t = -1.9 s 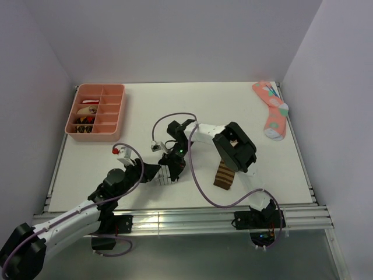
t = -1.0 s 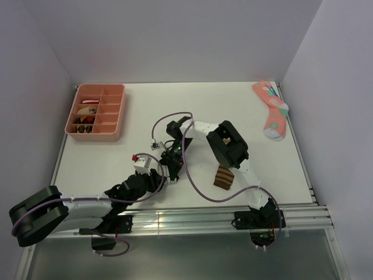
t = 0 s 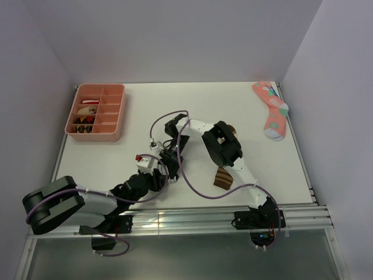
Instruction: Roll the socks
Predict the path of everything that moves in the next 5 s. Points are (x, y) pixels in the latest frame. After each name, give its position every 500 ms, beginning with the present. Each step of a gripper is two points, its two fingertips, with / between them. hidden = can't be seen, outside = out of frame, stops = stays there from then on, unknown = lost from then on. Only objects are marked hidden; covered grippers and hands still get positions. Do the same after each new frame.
white sock with black stripes: (168, 173) (170, 173) (171, 173) (173, 172) (187, 169) (189, 172) (186, 174) (183, 175) (180, 178) (184, 182) (185, 184)
robot's left gripper: (161, 174)/(168, 176) (166, 175)/(168, 175) (169, 174)/(170, 174) (171, 173)/(173, 173) (187, 172)/(187, 172) (189, 176)/(190, 176) (188, 180)/(189, 180) (185, 182)/(186, 182) (180, 184)/(181, 184) (171, 177)/(173, 176) (165, 181)/(169, 181)
robot's right gripper: (171, 178)/(172, 178) (172, 178)/(173, 178) (173, 174)/(175, 171) (184, 159)/(186, 155) (200, 169)/(201, 162) (199, 181)/(199, 173) (193, 185)/(192, 179) (191, 188)/(190, 182) (188, 187)/(187, 186) (190, 187)/(190, 186) (189, 185)/(189, 184)

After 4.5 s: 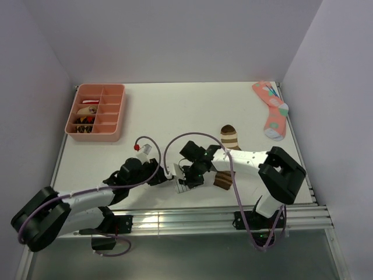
robot's left gripper: (170, 175)/(172, 175) (165, 181)/(169, 182) (176, 175)/(182, 178) (182, 181)/(188, 185) (184, 183)/(188, 186) (192, 184)/(192, 185) (189, 184)/(190, 184) (188, 183)/(188, 183) (186, 182)/(186, 182) stops
robot's right gripper: (190, 187)/(189, 186) (189, 185)/(189, 184) (192, 188)/(192, 187) (192, 187)/(192, 187) (193, 187)/(193, 187) (196, 187)/(198, 182) (209, 166)/(211, 160) (211, 176)/(212, 169) (201, 187)/(199, 179) (196, 192)/(194, 184) (193, 190)/(191, 182)

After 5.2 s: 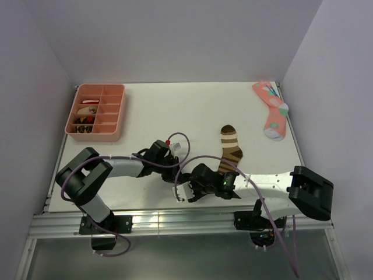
white sock with black stripes: (184, 182) (182, 182) (181, 182) (183, 182) (184, 182) (184, 182) (185, 182) (187, 183) (189, 184) (191, 185) (192, 186)
robot's left gripper: (184, 183)/(185, 183) (183, 183)/(184, 183) (176, 175)/(179, 175) (162, 174)/(166, 173) (161, 175)/(166, 174) (170, 175)/(176, 176) (175, 174)/(182, 177) (178, 176)/(184, 180) (179, 178)/(185, 181) (181, 180)/(187, 182) (187, 182)/(188, 182)
robot's right gripper: (193, 189)/(191, 181) (190, 184)/(189, 182) (188, 185)/(187, 183) (188, 183)/(188, 182) (187, 182)/(187, 182) (187, 183)/(187, 182) (189, 183)/(189, 183) (191, 184)/(191, 183) (192, 185)/(192, 184) (195, 186)/(195, 186) (196, 188)/(197, 187)

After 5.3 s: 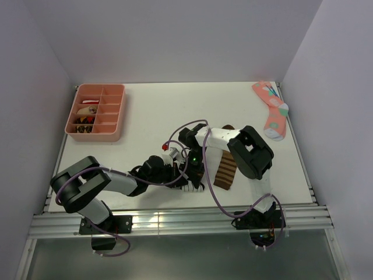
white sock with black stripes: (192, 186) (193, 186) (193, 186) (194, 186) (195, 186) (195, 186) (195, 186) (195, 186) (195, 186) (190, 182) (182, 178)
robot's left gripper: (187, 182)/(187, 182) (183, 184)/(187, 185) (179, 185)/(185, 186) (183, 184)/(189, 185) (180, 186)/(186, 187) (181, 185)/(187, 185) (185, 184)/(191, 183) (188, 183)/(189, 183) (188, 183)/(188, 183) (183, 181)/(183, 181) (174, 177)/(174, 177)
robot's right gripper: (197, 188)/(197, 187) (197, 188)/(197, 187) (197, 187)/(197, 187) (198, 187)/(199, 187) (199, 188)/(199, 187) (199, 188)/(199, 187) (199, 188)/(199, 187) (199, 188)/(199, 188) (198, 188)/(200, 185) (196, 181)/(199, 176) (200, 160)/(204, 155)

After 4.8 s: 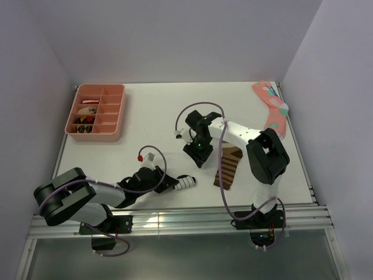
white sock with black stripes: (185, 182) (179, 173) (168, 134) (148, 124) (129, 115) (116, 109) hidden hidden hidden hidden hidden
robot's left gripper: (177, 181)/(177, 181) (172, 171)/(172, 171) (160, 134)/(160, 134) (125, 107)/(125, 107) (114, 106)/(114, 106) (108, 115)/(108, 115) (111, 109)/(111, 109) (109, 124)/(109, 124) (107, 126)/(107, 126) (104, 126)/(104, 126) (102, 131)/(102, 131)
robot's right gripper: (199, 167)/(203, 162) (202, 158)/(206, 153) (206, 151)/(211, 146) (211, 145)/(216, 139) (211, 142)/(216, 137) (212, 129)/(217, 123) (216, 128)/(221, 122) (213, 127)/(217, 121) (213, 127)/(217, 122) stops

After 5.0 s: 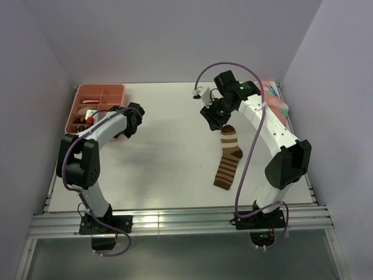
white sock with black stripes: hidden (116, 130) (116, 130) (115, 129) (115, 129) (114, 129) (113, 129) (111, 128) stops
robot's left gripper: (103, 131)/(103, 131) (101, 130)/(101, 130) (102, 129)/(102, 129) (105, 130)/(105, 130) (107, 132)/(108, 123) (107, 132)/(108, 119) (107, 129)/(108, 115) (108, 122)/(107, 115) (110, 120)/(110, 117) (110, 126)/(109, 124) (108, 121)/(108, 115)
robot's right gripper: (212, 129)/(215, 124) (212, 129)/(215, 124) (213, 132)/(217, 127) (216, 133)/(219, 128) (217, 133)/(220, 127) (217, 133)/(220, 127) (217, 134)/(220, 128) (217, 134)/(220, 129) (217, 135)/(220, 130) stops

